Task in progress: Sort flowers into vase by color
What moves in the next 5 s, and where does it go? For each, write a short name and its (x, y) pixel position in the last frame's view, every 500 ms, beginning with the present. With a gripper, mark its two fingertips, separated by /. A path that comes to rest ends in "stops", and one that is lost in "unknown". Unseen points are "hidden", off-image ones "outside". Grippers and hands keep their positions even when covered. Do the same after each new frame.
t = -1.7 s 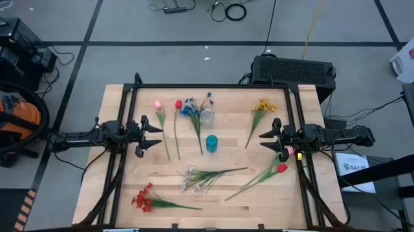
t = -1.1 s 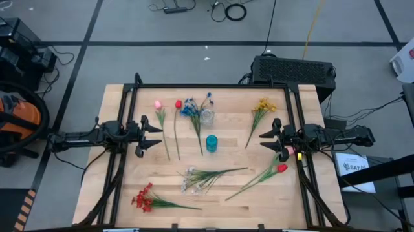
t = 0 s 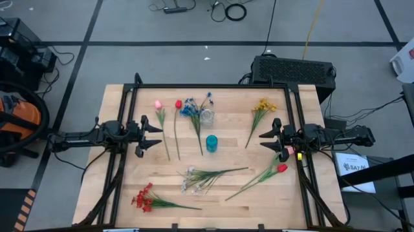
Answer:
yellow flower bunch: (260, 118) (260, 118) (260, 118) (260, 118) (260, 118) (260, 118) (259, 117) (254, 110) (244, 93) (231, 81) (219, 84)
robot's right gripper: (260, 144)/(259, 137) (262, 126)/(262, 123) (266, 108)/(269, 106) (262, 96)/(267, 96) (259, 108)/(266, 109) (253, 117)/(261, 119) (255, 117)/(262, 119) (254, 114)/(254, 114) (241, 88)/(241, 88) (222, 84)/(223, 84) (212, 91)/(212, 91)

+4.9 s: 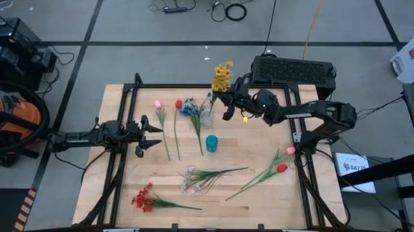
yellow flower bunch: (220, 84) (214, 89) (209, 95) (209, 97) (210, 95) (210, 95) (209, 98) (209, 99) (205, 99) stops
robot's right gripper: (213, 89)/(213, 89) (208, 97)/(208, 97) (206, 101)/(206, 101) (206, 103)/(206, 101) (205, 103)/(207, 99) (206, 104)/(208, 99) (206, 103)/(209, 97) (210, 100)/(213, 94) (215, 109)/(217, 104) (238, 107)/(243, 103) (248, 125)/(254, 123)

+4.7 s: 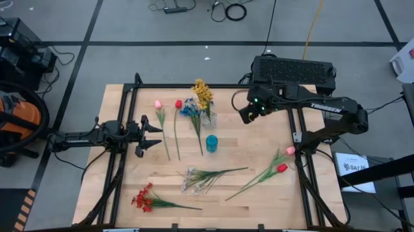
robot's left gripper: (163, 132)/(162, 142) (162, 131)/(162, 142) (163, 132)/(161, 140) (159, 125)/(158, 132) (169, 122)/(173, 127) (181, 144)/(188, 144) (181, 158)/(187, 159) (175, 175)/(180, 178) (172, 192)/(173, 198) (162, 200)/(162, 207) (153, 199)/(153, 200)
robot's right gripper: (247, 113)/(252, 111) (248, 134)/(253, 132) (250, 151)/(256, 149) (250, 161)/(255, 160) (253, 137)/(255, 136) (255, 135)/(256, 132) stops

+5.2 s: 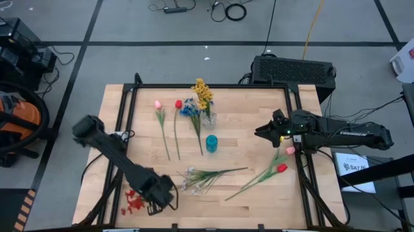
red flower bunch: (149, 197) (162, 168) (169, 169) (171, 169) (173, 171) (179, 169) (189, 158) (212, 132) (249, 115) (249, 114) (232, 115)
robot's left gripper: (154, 194)/(154, 194) (167, 162)/(167, 162) (176, 160)/(176, 160) (176, 161)/(176, 161) (179, 162)/(180, 162) (183, 160)/(184, 161) (176, 158)/(176, 162) (151, 124)/(150, 130) (156, 126)/(156, 132) (157, 122)/(158, 127) (157, 121)/(158, 126)
robot's right gripper: (254, 133)/(255, 130) (246, 128)/(246, 122) (211, 144)/(209, 139) (189, 154)/(185, 150) (183, 155)/(181, 152) (186, 153)/(186, 152) (197, 148)/(197, 148) (222, 125)/(222, 125) (251, 119)/(251, 119) (247, 122)/(247, 122) (213, 130)/(213, 130)

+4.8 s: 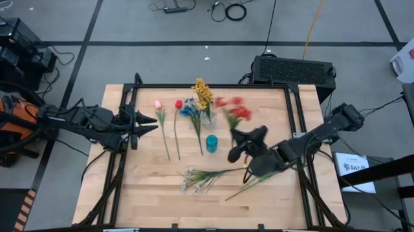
red flower bunch: (233, 118) (231, 111) (228, 106) (223, 107) (216, 111) (214, 115) (213, 118) (215, 121) (216, 124) stops
robot's right gripper: (231, 129)/(231, 129) (205, 124)/(205, 124) (222, 115)/(222, 115) (218, 118)/(218, 118) (214, 121)/(214, 121) (213, 124)/(213, 124) (212, 127)/(213, 125) (212, 128)/(213, 125) (216, 130)/(218, 126) (219, 139)/(220, 135) (230, 137)/(231, 133)

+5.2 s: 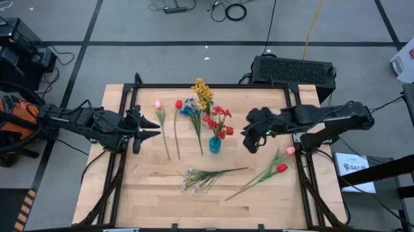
pink tulip: (271, 166) (271, 166) (271, 166) (271, 166) (270, 165) (268, 164) (263, 153) (267, 123) (259, 92) (248, 74) (240, 76)
robot's left gripper: (160, 127)/(161, 132) (160, 127)/(161, 132) (160, 127)/(160, 133) (158, 128)/(159, 134) (158, 128)/(158, 134) (158, 128)/(158, 134) (158, 128)/(158, 134) (158, 128)/(159, 134) (158, 119)/(159, 124) (157, 114)/(159, 120) (156, 112)/(159, 118)
robot's right gripper: (242, 133)/(244, 130) (255, 140)/(259, 140) (265, 153)/(269, 155) (270, 163)/(274, 164) (269, 166)/(273, 167) (266, 165)/(267, 166) (262, 154)/(262, 154) (263, 129)/(263, 129) (261, 99)/(261, 99) (245, 74)/(245, 74) (234, 84)/(234, 84)

